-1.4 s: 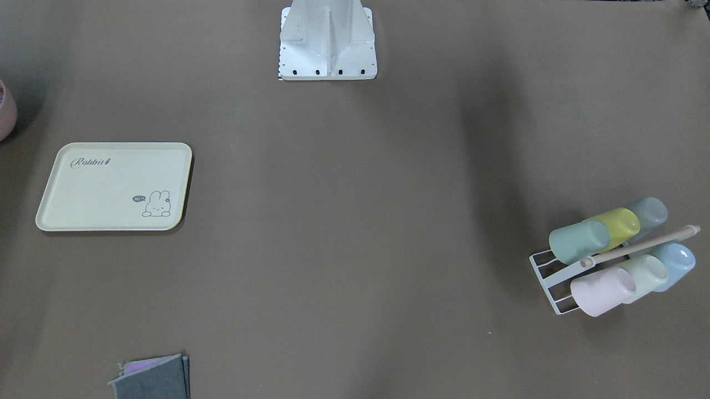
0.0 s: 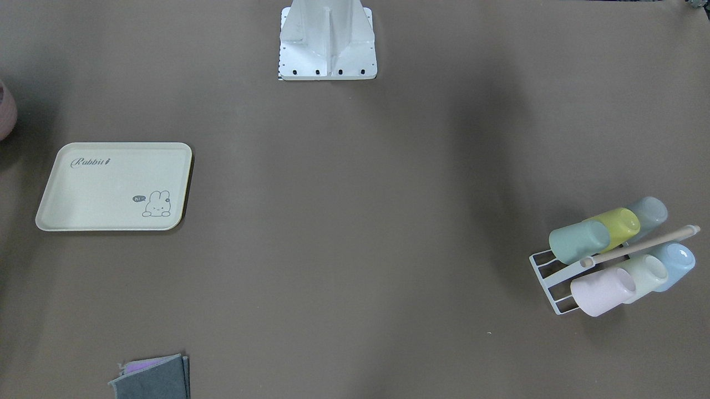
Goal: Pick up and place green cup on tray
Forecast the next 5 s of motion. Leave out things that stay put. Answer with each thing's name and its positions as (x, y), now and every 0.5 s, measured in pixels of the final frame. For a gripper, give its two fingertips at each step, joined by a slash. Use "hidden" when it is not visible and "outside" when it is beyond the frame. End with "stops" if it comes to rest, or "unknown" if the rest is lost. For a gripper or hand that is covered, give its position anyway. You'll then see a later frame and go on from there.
robot's left gripper: outside outside/(700, 112) outside/(665, 123) (674, 155)/(625, 138) (617, 176)/(593, 156) (572, 197)/(573, 173) (555, 203)/(570, 177) (548, 209)/(568, 183) (547, 221)/(567, 198) (548, 229)/(568, 208) (554, 235)/(575, 214)
robot's right gripper: outside (28, 182)/outside (59, 188)/(18, 187) (63, 187)/(33, 187) (59, 186)/(38, 186) (59, 186)/(38, 185) (60, 187)/(39, 187) (59, 188)/(42, 188) stops

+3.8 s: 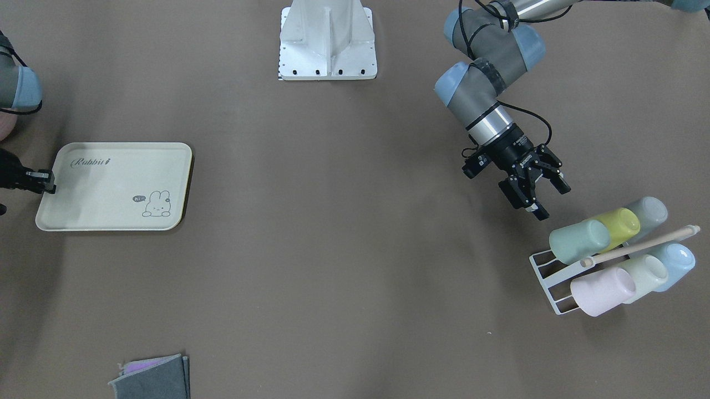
white rabbit tray: (115, 186) (115, 186) (115, 186) (123, 187) (139, 190) (154, 193) (214, 191) (277, 188) (312, 175) (323, 170) (329, 167)
robot's left gripper: (546, 217)/(566, 192) (547, 227)/(567, 205) (552, 232)/(573, 210) (552, 242)/(574, 221) (558, 250)/(581, 229) (568, 254)/(589, 234) (572, 258)/(593, 237) (574, 259)/(594, 238) (575, 260)/(592, 242) stops
robot's right gripper: (57, 188)/(45, 188) (57, 188)/(45, 188) (56, 188)/(46, 188) (54, 189)/(49, 189) (63, 190)/(61, 190) (86, 194)/(84, 194) (131, 207)/(129, 208) (208, 193)/(207, 194) (250, 178)/(248, 178) (263, 175)/(261, 175) (269, 174)/(267, 175)

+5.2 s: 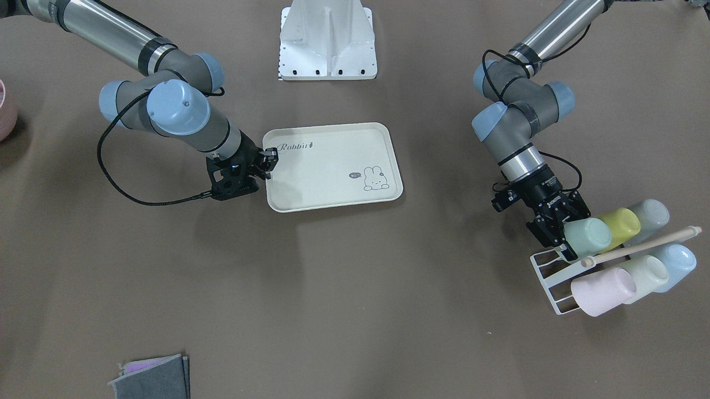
green cup: (584, 238) (588, 236) (593, 233) (598, 229) (596, 223) (593, 217) (587, 210) (578, 206) (567, 204) (546, 202) (524, 200)
robot's left gripper: (573, 258)/(590, 242) (574, 256)/(592, 241) (581, 254)/(601, 238) (587, 249)/(608, 233) (586, 244)/(608, 228) (581, 237)/(605, 222) (574, 230)/(598, 217) (567, 224)/(591, 212) (555, 223)/(576, 213) (534, 221)/(549, 216) (512, 215)/(520, 212)
robot's right gripper: (269, 175)/(267, 175) (268, 177)/(267, 177) (268, 178)/(266, 179) (267, 179)/(266, 180) (266, 179)/(264, 180) (274, 178)/(251, 182) (247, 188)/(220, 192) (187, 195)/(155, 198) (97, 182)/(57, 185) outside outside

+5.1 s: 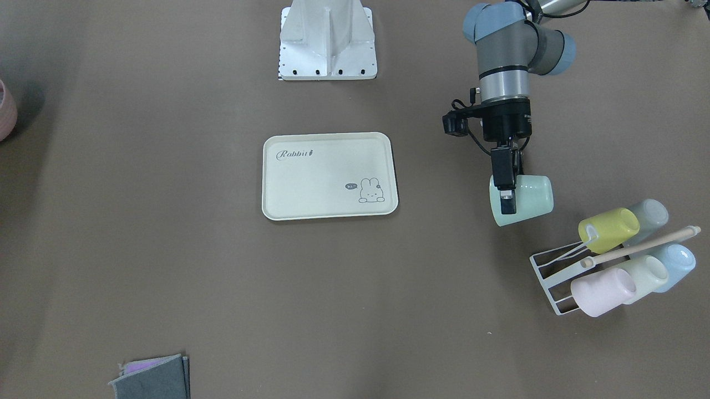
green cup: (521, 199) (476, 187) (416, 174) (364, 166) (334, 164) (324, 160) (330, 162) (327, 163) stops
robot's left gripper: (509, 214)/(515, 211) (465, 201)/(464, 199) (411, 189)/(399, 181) (357, 184)/(340, 166) (332, 184)/(315, 163) (323, 178)/(309, 155) (329, 178)/(316, 155) (326, 175)/(314, 152) (322, 178)/(311, 155) (323, 182)/(312, 160) (323, 183)/(312, 161)

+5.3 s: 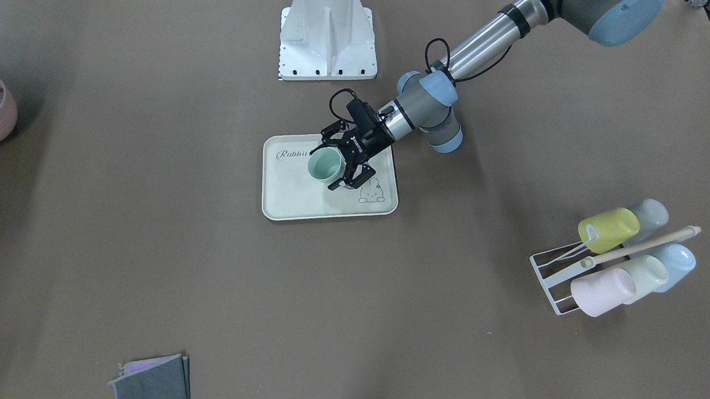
robot's left gripper: (328, 186)/(313, 156) (336, 186)/(320, 155) (344, 181)/(328, 150) (336, 172)/(319, 140) (354, 195)/(329, 165) (418, 233)/(389, 209) (513, 255)/(476, 238) (631, 264)/(569, 252) outside/(667, 232) outside/(707, 169) outside/(691, 128)

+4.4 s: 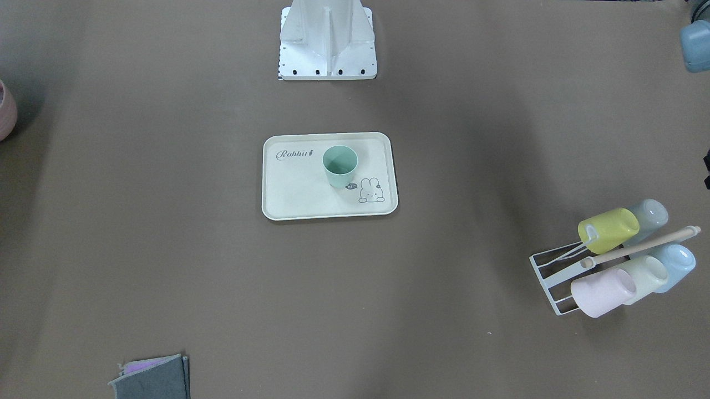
robot's left gripper: outside/(706, 185) outside/(694, 134) outside/(693, 124) outside/(697, 126) outside/(701, 123) outside outside stops

